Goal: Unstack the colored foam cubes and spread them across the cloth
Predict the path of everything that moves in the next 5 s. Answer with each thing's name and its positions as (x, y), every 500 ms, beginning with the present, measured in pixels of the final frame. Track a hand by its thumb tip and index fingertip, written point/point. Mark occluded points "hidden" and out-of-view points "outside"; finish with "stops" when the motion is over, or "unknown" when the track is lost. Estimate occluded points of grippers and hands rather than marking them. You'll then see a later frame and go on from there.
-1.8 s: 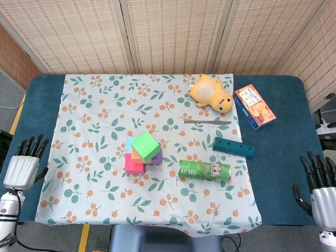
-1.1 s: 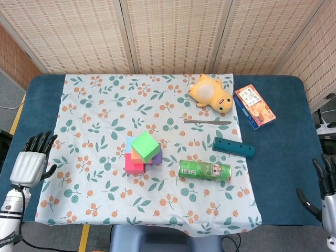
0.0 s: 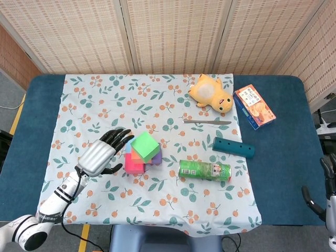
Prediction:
green foam cube: (145, 146) (145, 147) (146, 147) (146, 147) (144, 147) (132, 145) (97, 146) (81, 151) (82, 154) stops
left robot hand: (121, 165)/(134, 137) (137, 166)/(152, 139) (152, 167)/(168, 140) (157, 163)/(173, 137) (153, 158)/(168, 131) (141, 154)/(154, 125) (108, 152)/(116, 124) (91, 156)/(96, 129) (94, 158)/(98, 131) (103, 160)/(109, 132) (121, 162)/(132, 135)
right robot hand: (303, 187)/(321, 159) (304, 187)/(322, 159) (304, 187)/(322, 159) (303, 187)/(321, 159) (302, 187)/(319, 159) (301, 186)/(318, 158) (299, 186)/(314, 158) (297, 186)/(312, 157) (297, 186)/(311, 157) (296, 187)/(309, 157) (296, 187)/(308, 157)

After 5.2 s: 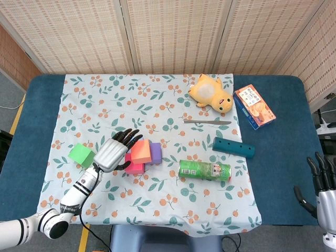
orange foam cube: (141, 152) (143, 152) (144, 152) (143, 153) (144, 154) (144, 153) (143, 152) (119, 160) (95, 171) (92, 177) (95, 176)
left robot hand: (130, 162)/(142, 136) (134, 162)/(147, 136) (135, 163)/(149, 137) (136, 162)/(149, 138) (138, 164)/(152, 140) (139, 163)/(152, 142) (138, 161)/(149, 140) (113, 171)/(123, 148) (90, 183)/(97, 159) (88, 191)/(93, 165) (95, 193)/(98, 165)

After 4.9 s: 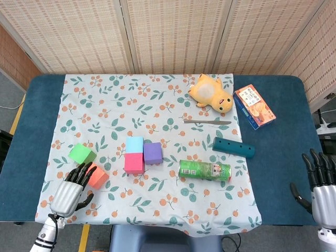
pink foam cube: (134, 163) (134, 163) (134, 163) (134, 163) (135, 163) (136, 163) (136, 163) (133, 164) (125, 165) (121, 168) (115, 170)
light blue foam cube: (134, 146) (134, 146) (134, 146) (134, 146) (135, 146) (135, 146) (135, 146) (134, 146) (128, 146) (122, 147) (119, 148)
left robot hand: (92, 195)/(96, 167) (107, 186)/(106, 159) (122, 181)/(121, 155) (134, 182)/(136, 156) (136, 180)/(138, 155) (140, 177)/(142, 152) (142, 175)/(144, 153) (140, 173)/(140, 155) (128, 171)/(127, 158) (120, 175)/(119, 163) (111, 177)/(109, 166)

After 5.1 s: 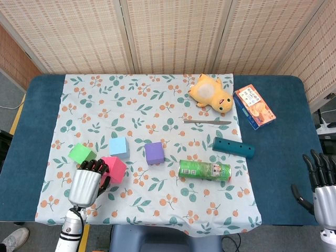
pink foam cube: (113, 170) (92, 159) (87, 162) (91, 176) (112, 184) (153, 186) (150, 185) stops
left robot hand: (109, 177)/(107, 166) (89, 168)/(86, 157) (84, 171)/(80, 161) (88, 186)/(85, 176) (96, 189)/(96, 176) (104, 188)/(110, 167) (126, 182)/(138, 160) (140, 171)/(154, 149) (139, 159)/(151, 140) (128, 150)/(133, 133) (123, 148)/(126, 131)

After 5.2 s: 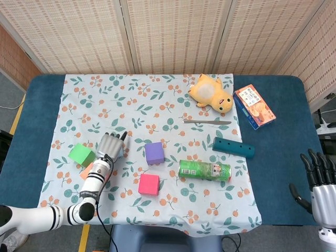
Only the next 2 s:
light blue foam cube: (114, 147) hidden hidden (151, 128) (157, 129)
left robot hand: (123, 149)/(127, 132) (138, 145)/(143, 128) (149, 139)/(157, 120) (143, 135)/(151, 113) (111, 138)/(121, 113)

